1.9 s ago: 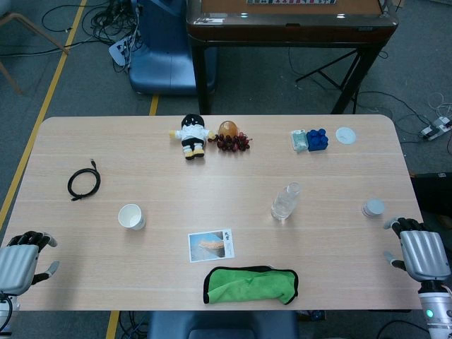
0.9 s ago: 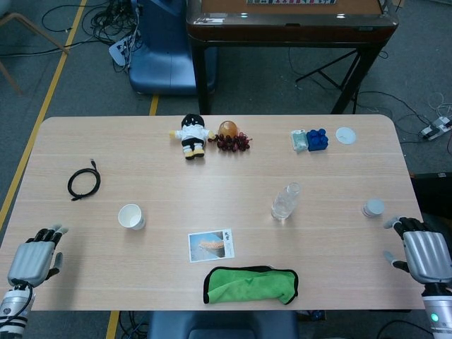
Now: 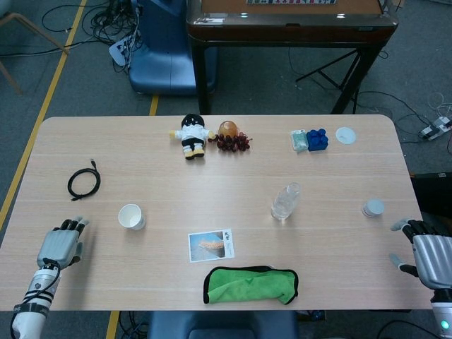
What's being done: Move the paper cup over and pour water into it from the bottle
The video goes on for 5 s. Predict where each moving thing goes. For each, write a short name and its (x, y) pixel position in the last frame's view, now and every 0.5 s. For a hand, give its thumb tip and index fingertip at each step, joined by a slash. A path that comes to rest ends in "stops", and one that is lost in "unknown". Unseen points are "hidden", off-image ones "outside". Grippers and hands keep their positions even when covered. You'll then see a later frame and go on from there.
white paper cup: (132, 217) (132, 217) (132, 217) (145, 215) (159, 214) (174, 213) (188, 213) (203, 213) (218, 213) (227, 211) (234, 208)
left robot hand: (81, 244)/(88, 222) (93, 241)/(100, 220) (108, 237)/(117, 215) (124, 237)/(132, 215) (140, 236)/(147, 215) (155, 236)/(163, 214) (169, 236)/(178, 214) (182, 237)/(193, 216) (195, 239)/(208, 218) (205, 237)/(218, 218) (212, 234)/(225, 215)

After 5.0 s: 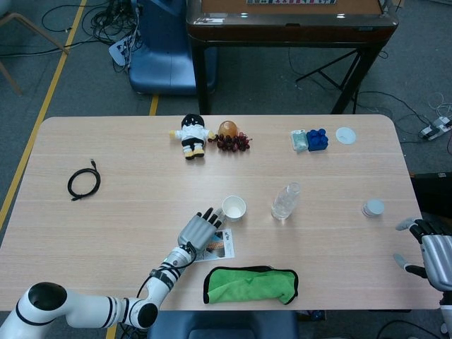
left robot hand: (212, 234)/(225, 215) (183, 228)/(197, 207) (131, 232)/(141, 205) (78, 248)/(81, 214) (57, 256)/(59, 221) (56, 257)/(57, 222) stops
right robot hand: (394, 254)/(395, 228) (393, 253)/(395, 227) (388, 249)/(390, 224) (370, 237)/(375, 209) (344, 223)/(349, 191) (318, 215)/(321, 182) (299, 218)/(299, 185) (285, 218)/(282, 185) (278, 216)/(277, 189) (274, 213)/(276, 188) (274, 205)/(276, 181)

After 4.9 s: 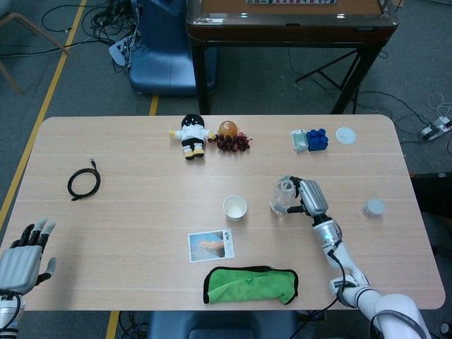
clear plastic bottle: (282, 196) (280, 186) (274, 183) (271, 179) (271, 177) (272, 176) (273, 174) (273, 175) (274, 174) (274, 175) (274, 179)
right robot hand: (273, 207)/(277, 183) (275, 198)/(273, 173) (273, 193)/(266, 171) (271, 190)/(260, 170) (269, 189)/(257, 172) (268, 189)/(255, 172) (268, 189)/(255, 172) (268, 189)/(254, 173) (269, 189)/(255, 172) (270, 190)/(256, 172) (272, 190)/(262, 169)

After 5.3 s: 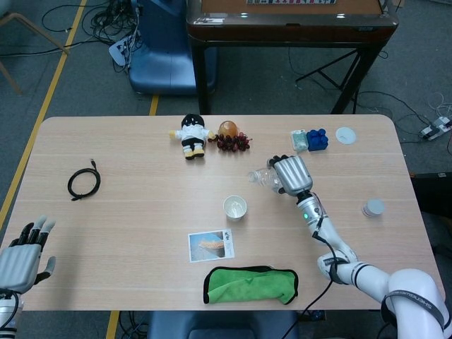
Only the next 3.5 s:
clear plastic bottle: (275, 179) (292, 174) (282, 181) (278, 184) stops
left robot hand: (54, 257)/(54, 221) (55, 258)/(56, 223) (56, 259)/(57, 225) (56, 259)/(57, 225) (56, 259)/(58, 224) (59, 257)/(61, 223) (66, 255)/(69, 225) (66, 257)/(69, 226)
right robot hand: (273, 189)/(268, 164) (282, 185)/(287, 158) (273, 191)/(279, 165) (271, 196)/(274, 171) (284, 201)/(284, 166) (316, 212)/(314, 175) (356, 236)/(357, 196) (374, 249)/(376, 210)

